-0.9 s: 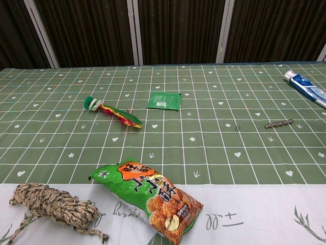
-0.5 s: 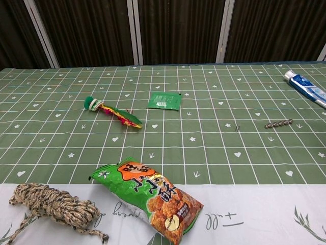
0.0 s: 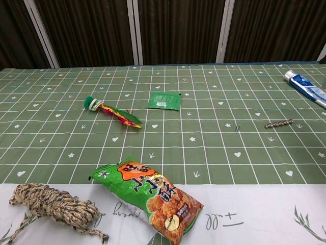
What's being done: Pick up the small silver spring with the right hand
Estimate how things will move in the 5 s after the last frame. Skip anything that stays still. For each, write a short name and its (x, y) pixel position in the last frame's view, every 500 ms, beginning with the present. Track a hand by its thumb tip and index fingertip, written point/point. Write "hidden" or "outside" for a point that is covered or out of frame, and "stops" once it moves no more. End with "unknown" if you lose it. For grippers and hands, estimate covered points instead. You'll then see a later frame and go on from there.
small silver spring: (279, 124) (279, 124) (279, 124) (279, 124) (279, 124) (279, 124) (280, 124) (277, 124) (261, 114) (246, 101) (236, 105)
robot hand: outside (281, 122)/(276, 105) (259, 120)/(257, 112) (266, 127)/(263, 120) (264, 128)/(263, 125) (265, 127)/(264, 125) (267, 129)/(266, 126) (263, 126)/(263, 124) (255, 108)/(255, 106) (245, 92)/(245, 89) (236, 94)/(237, 91)

